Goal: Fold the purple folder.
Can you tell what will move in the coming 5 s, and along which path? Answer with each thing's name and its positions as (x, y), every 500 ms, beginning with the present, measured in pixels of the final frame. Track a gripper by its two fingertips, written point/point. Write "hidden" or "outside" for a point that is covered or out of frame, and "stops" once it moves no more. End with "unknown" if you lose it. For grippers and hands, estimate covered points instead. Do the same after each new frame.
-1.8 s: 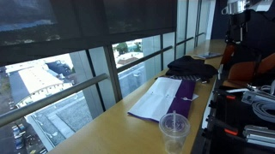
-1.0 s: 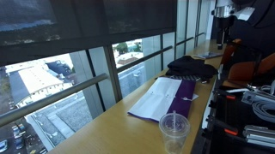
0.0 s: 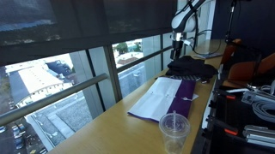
purple folder with white pages: (164, 98) (164, 98) (164, 98) (164, 98) (164, 98) (164, 98) (163, 100) (169, 96) (175, 88) (173, 83) (169, 79)
gripper: (177, 61)/(173, 64) (170, 71)/(166, 73) (170, 73)/(166, 75) (171, 76)/(167, 76) (170, 78)/(166, 78) (169, 79)/(165, 80) (167, 81)/(166, 81) (168, 78)/(168, 78) (175, 67)/(175, 67) (168, 59)/(168, 59) (164, 56)/(164, 56)

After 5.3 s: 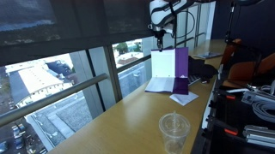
purple folder with white pages: (169, 74) (175, 76) (181, 78) (185, 80) (178, 80) (176, 80) (176, 83) (176, 88) stops
gripper: (161, 51)/(161, 51) (161, 51)/(161, 51) (170, 59)/(170, 59) (174, 62)/(174, 62) (167, 61)/(167, 61) (164, 61)/(164, 62) (162, 56)/(160, 59) (173, 51)/(168, 53) (183, 49)/(177, 52) (185, 49)/(179, 51) (185, 50)/(179, 53)

